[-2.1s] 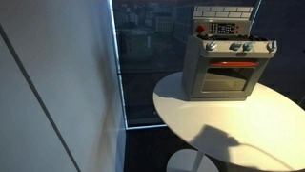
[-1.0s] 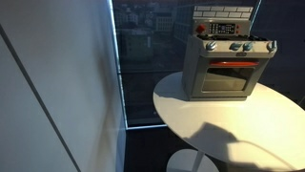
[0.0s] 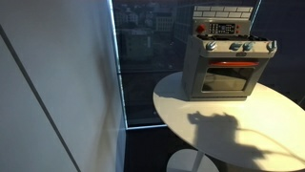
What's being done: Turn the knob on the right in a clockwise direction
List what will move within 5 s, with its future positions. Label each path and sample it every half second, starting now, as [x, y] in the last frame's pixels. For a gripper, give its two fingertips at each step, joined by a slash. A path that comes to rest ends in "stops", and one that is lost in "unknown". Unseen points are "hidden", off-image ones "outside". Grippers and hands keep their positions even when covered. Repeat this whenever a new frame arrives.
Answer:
black robot gripper: outside outside [294, 27]/[303, 34] [293, 28]/[303, 36] [285, 35]/[303, 42] [274, 39]/[296, 44] [266, 39]/[287, 44] [263, 40]/[280, 45] [263, 41]/[277, 46] [264, 42]/[275, 46] [266, 44]/[273, 46]

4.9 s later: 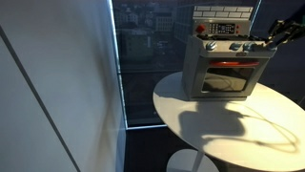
black robot gripper: [265, 43]/[274, 46] [268, 44]/[273, 46] [270, 44]/[273, 46] [270, 44]/[272, 46] [270, 44]/[272, 46] [270, 44]/[271, 46] [270, 43]/[271, 47] [271, 39]/[275, 45] [272, 30]/[284, 42] outside outside

